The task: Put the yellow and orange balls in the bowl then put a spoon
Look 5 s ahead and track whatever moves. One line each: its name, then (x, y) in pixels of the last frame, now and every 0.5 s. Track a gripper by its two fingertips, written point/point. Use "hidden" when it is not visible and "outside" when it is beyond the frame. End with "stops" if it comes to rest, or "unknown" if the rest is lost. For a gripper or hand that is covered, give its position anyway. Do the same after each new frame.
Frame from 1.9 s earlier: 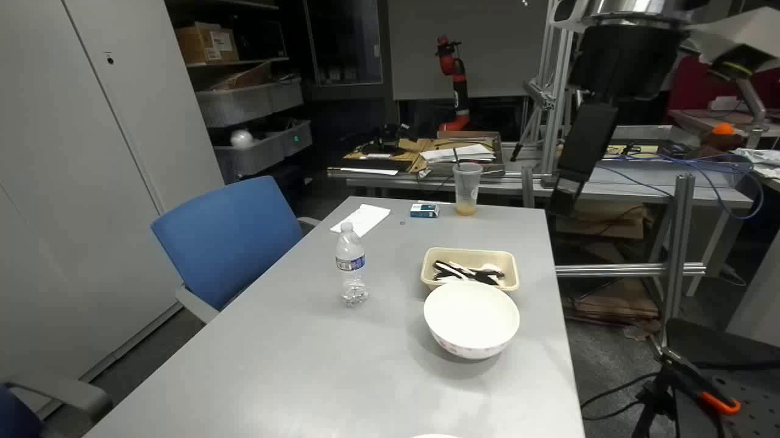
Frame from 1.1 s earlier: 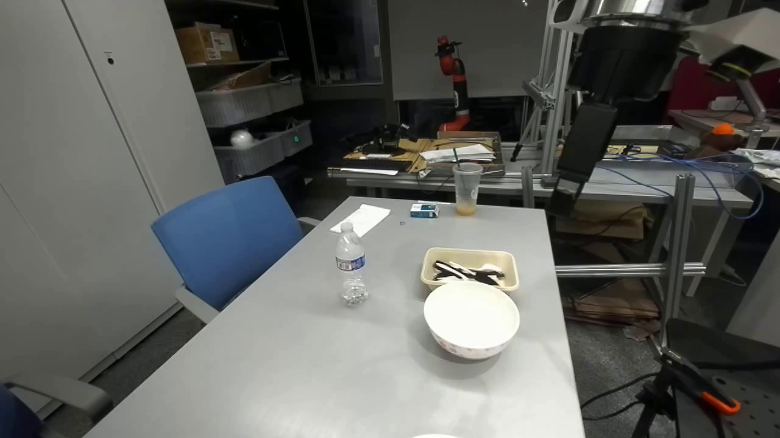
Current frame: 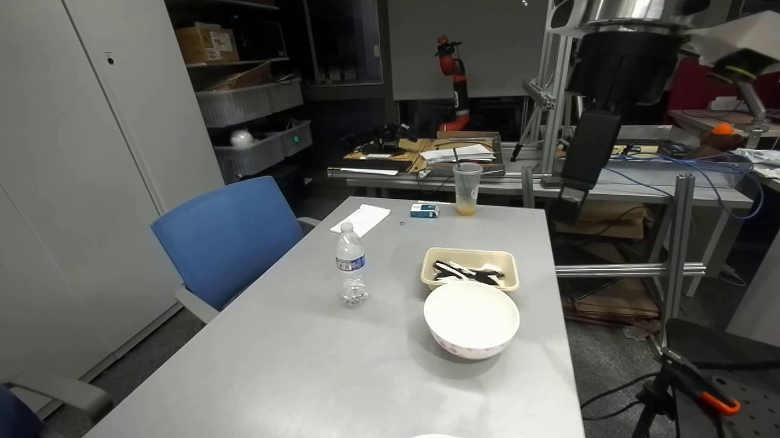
gripper: (572, 199)/(563, 220) (575, 227)/(566, 254) (577, 258)/(573, 292) (537, 321)/(536, 368) (517, 355)/(518, 409) (524, 362)/(527, 417) (538, 412)/outside (495, 435)/outside outside outside outside

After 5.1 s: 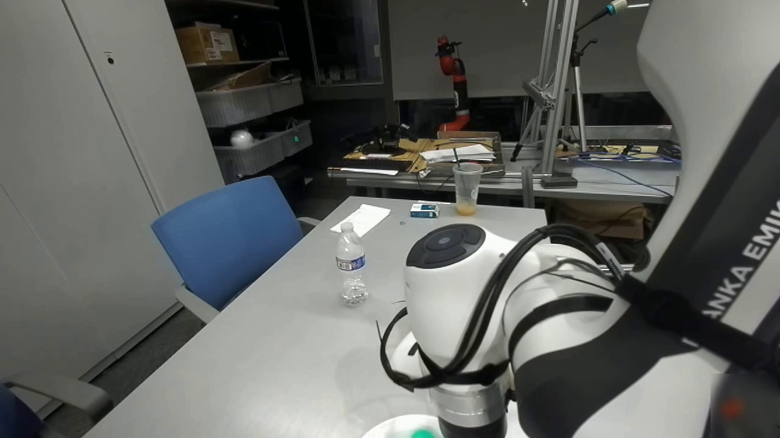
yellow ball: hidden hidden (446, 437) (454, 350) (481, 289) (502, 274) (506, 275) (487, 294) (479, 309) (474, 322) (474, 330)
gripper: outside outside (458, 437)/outside (458, 338)/(464, 358) (495, 276)/(498, 292) (514, 266)/(515, 280) (514, 270)/(515, 284) (494, 290)/(495, 304) (486, 315)/(487, 329) (482, 321)/(482, 335) (475, 321)/(477, 352)

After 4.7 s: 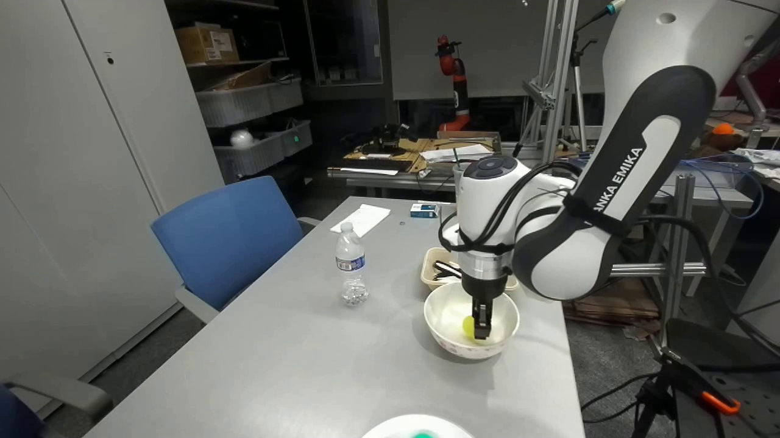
white bowl: (472, 319) (474, 329) (475, 335) (475, 336) (475, 336) (475, 336) hidden hidden hidden hidden hidden
gripper: (480, 321)/(481, 337) (469, 319)/(473, 358) (459, 316)/(466, 359) (452, 324)/(463, 373) (447, 360)/(462, 418) (463, 400)/outside outside outside outside outside outside

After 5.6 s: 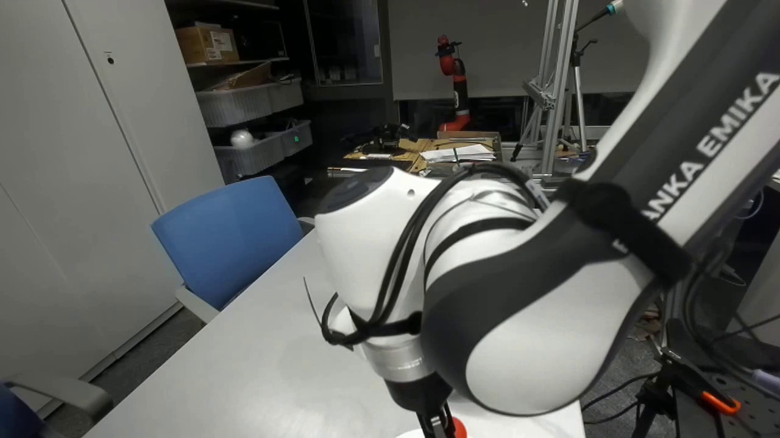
orange ball: (451, 431) (456, 346) hidden hidden hidden hidden (476, 329) (480, 328) (483, 332) (483, 330) (476, 331)
gripper: (441, 431)/outside (444, 344)/(452, 369) (474, 277)/(480, 295) (486, 288)/(491, 306) (477, 307)/(481, 325) (489, 317)/(491, 338) (488, 315)/(492, 351) (468, 314)/(471, 352) (457, 301)/(459, 339) (455, 278)/(458, 317) (455, 273)/(459, 312)

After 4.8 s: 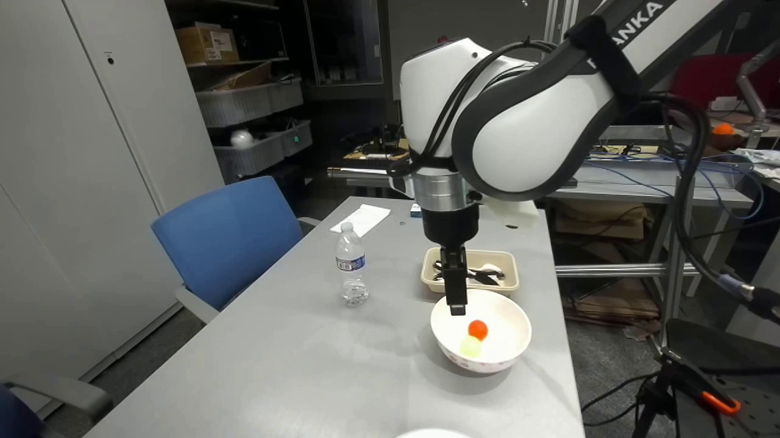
gripper: (455, 273)/(458, 311) (456, 273)/(459, 311) (476, 252)/(471, 282) (478, 238)/(465, 260) (470, 239)/(455, 260) (472, 239)/(457, 260) (478, 243)/(462, 262) (469, 249)/(454, 268) (463, 260)/(450, 277) (455, 266)/(449, 273) (452, 268)/(451, 270)

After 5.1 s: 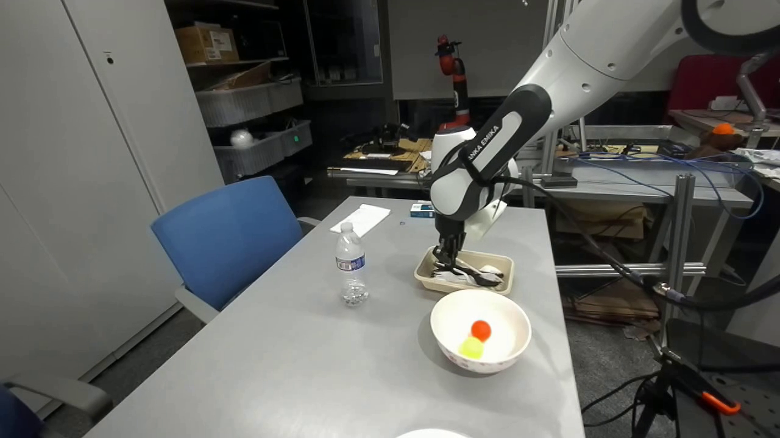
white plastic spoon: (464, 265) (460, 262) (449, 247) (432, 254) (422, 278) (431, 297) (452, 307) (456, 305) (444, 314) stops
gripper: (452, 268)/(451, 270) (448, 258)/(447, 260) (440, 236)/(438, 238) (420, 243)/(419, 245) (407, 270)/(405, 272) (419, 287)/(418, 290) (435, 292)/(433, 295) (439, 287)/(438, 290) (443, 283)/(434, 296) (450, 273)/(434, 301) (462, 264)/(450, 293)

